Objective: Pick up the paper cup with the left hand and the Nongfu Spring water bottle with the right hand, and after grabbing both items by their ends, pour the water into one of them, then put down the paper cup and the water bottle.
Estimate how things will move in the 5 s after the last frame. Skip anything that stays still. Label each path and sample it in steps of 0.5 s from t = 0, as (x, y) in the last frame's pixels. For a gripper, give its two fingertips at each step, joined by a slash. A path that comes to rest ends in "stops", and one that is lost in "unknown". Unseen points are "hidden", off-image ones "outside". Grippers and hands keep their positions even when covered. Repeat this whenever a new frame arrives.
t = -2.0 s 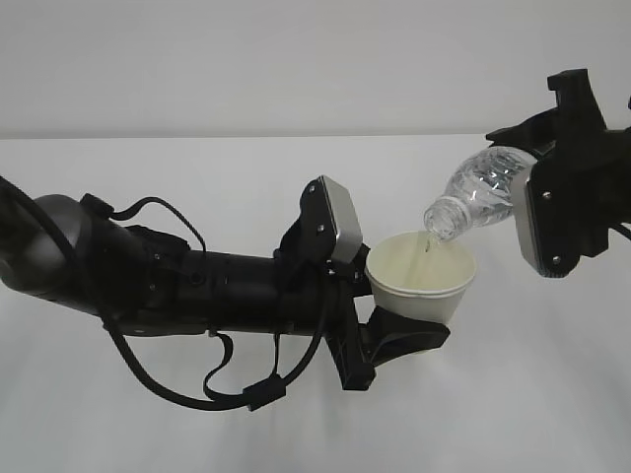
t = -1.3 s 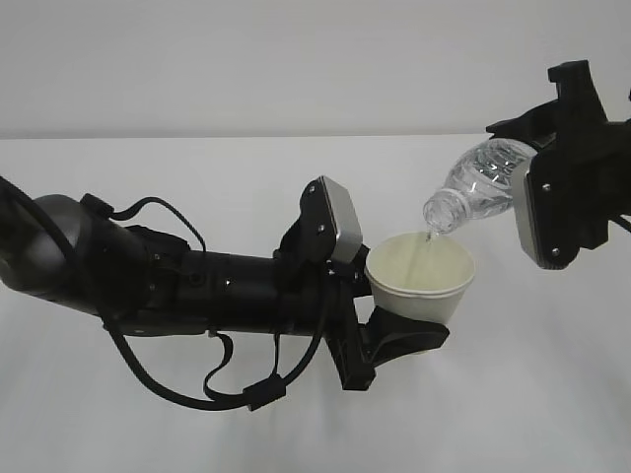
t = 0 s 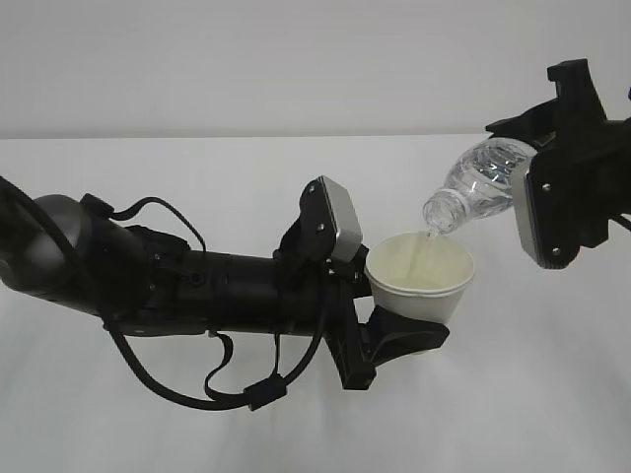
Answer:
clear water bottle with green label: (509, 171) (509, 167) (509, 167) (509, 167) (508, 164) (508, 161) (508, 161) (508, 160) (507, 158) (504, 159) (498, 163)
robot's right gripper: (501, 173)/(493, 131) (503, 167)/(494, 126) (503, 168)/(495, 126) (503, 167)/(495, 126) (503, 167)/(494, 126) (503, 162)/(494, 120) (503, 162)/(494, 121) (503, 162)/(494, 121) (503, 158)/(494, 117) (494, 162)/(484, 122) (495, 163)/(484, 123)

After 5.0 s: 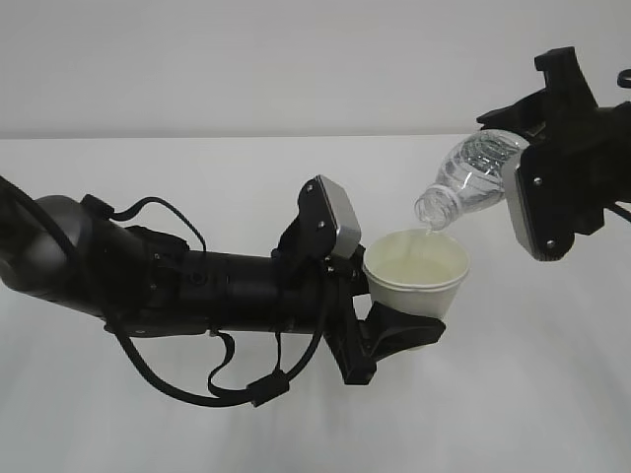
clear water bottle with green label: (498, 163) (498, 163) (498, 164) (498, 166) (498, 168) (498, 167) (499, 163) (500, 159) (498, 154) (493, 141) (489, 122)
robot's left gripper: (419, 288)/(440, 327) (419, 288)/(439, 327) (419, 288)/(439, 327) (418, 289)/(439, 327) (418, 289)/(438, 328) (417, 289)/(438, 328) (417, 289)/(438, 328) (417, 289)/(438, 327) (416, 285)/(437, 323) (414, 279)/(436, 314) (411, 280)/(434, 315)
robot's right gripper: (495, 163)/(484, 123) (495, 163)/(484, 122) (493, 164)/(482, 124) (495, 166)/(484, 127) (496, 167)/(484, 128) (496, 167)/(484, 128) (498, 159)/(486, 120) (499, 160)/(487, 120) (495, 159)/(487, 118) (483, 152)/(479, 109) (466, 143)/(471, 97)

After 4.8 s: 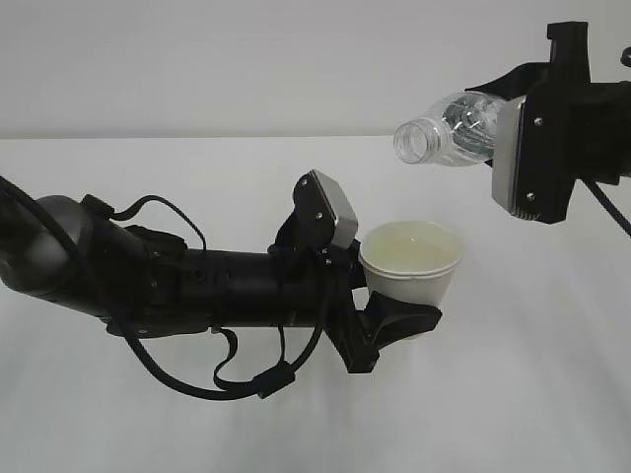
clear water bottle with green label: (489, 129) (488, 107) (494, 79) (510, 57) (523, 59) (554, 97) (545, 136) (536, 165) (524, 176) (511, 177) (501, 183)
robot's right gripper: (469, 145)/(472, 99) (464, 136)/(476, 91) (468, 120)/(490, 80) (476, 105)/(506, 72) (482, 104)/(516, 81) (505, 143)/(543, 128) (500, 177)/(536, 166) (495, 200)/(530, 191) (489, 201)/(522, 195) (478, 201)/(509, 196) (467, 207)/(496, 203)

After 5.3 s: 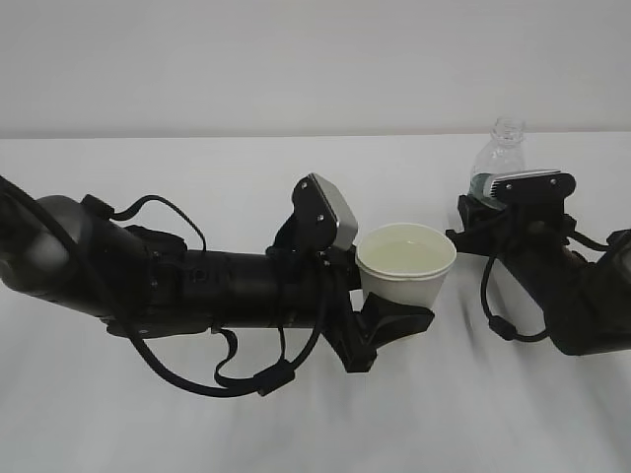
white paper cup: (405, 276) (404, 275) (404, 275) (401, 268) (397, 262) (381, 241) (326, 203) (254, 171) (197, 156) (146, 145) (116, 149)
robot's left gripper: (405, 282)/(428, 316) (405, 281)/(428, 315) (405, 280)/(428, 314) (404, 281)/(427, 315) (401, 275)/(426, 306) (390, 255)/(418, 281) (329, 210)/(355, 227) (263, 181)/(289, 194) (205, 166)/(231, 175) (154, 157)/(181, 163) (119, 150)/(147, 155)
robot's right gripper: (464, 206)/(493, 202) (461, 206)/(497, 200) (460, 215)/(504, 209) (471, 207)/(517, 200) (495, 203)/(545, 195) (538, 193)/(597, 183) (559, 183)/(622, 172) (561, 187)/(624, 176) (557, 193)/(619, 180) (553, 195)/(615, 180) (550, 199)/(611, 184)

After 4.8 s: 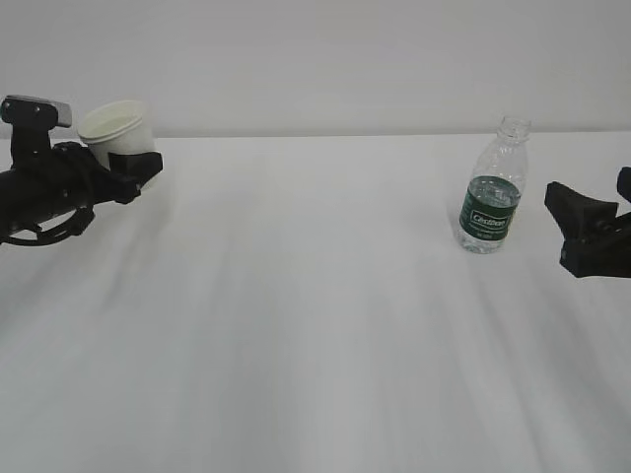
white paper cup: (121, 142) (109, 160) (102, 171) (93, 184) (86, 188) (81, 189) (82, 191) (87, 196) stops
robot's left gripper: (130, 153)/(158, 158) (118, 171)/(146, 174) (105, 180)/(134, 183) (94, 194)/(124, 195) (83, 201)/(114, 200) (80, 202)/(111, 201) (82, 201)/(114, 200) (86, 201)/(124, 202) (80, 187)/(120, 190) (74, 215)/(116, 217) (61, 209)/(105, 212)
robot's right gripper: (552, 195)/(613, 181) (548, 203)/(609, 187) (545, 210)/(605, 194) (544, 211)/(604, 195) (544, 215)/(603, 199) (542, 216)/(602, 199) (540, 221)/(599, 204) (540, 222)/(598, 205) (539, 222)/(598, 205) stops

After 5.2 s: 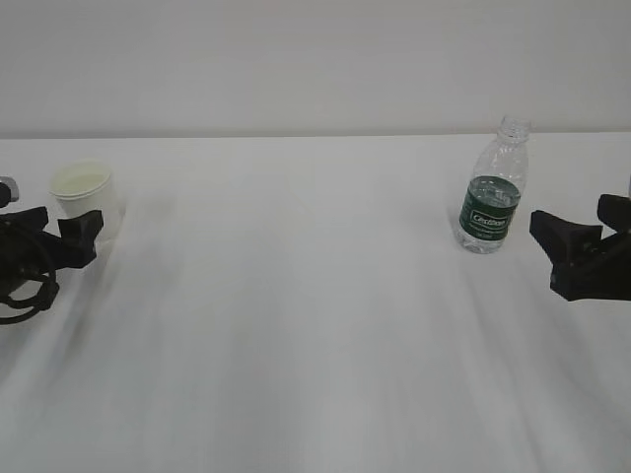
robot's left gripper: (53, 214)/(98, 217) (31, 195)/(79, 198) outside/(48, 146) outside/(2, 98) outside outside outside outside stops
robot's right gripper: (536, 223)/(593, 207) (555, 206)/(616, 191) (597, 194)/outside (621, 185)/outside (623, 183)/outside (625, 170)/outside outside outside outside outside outside

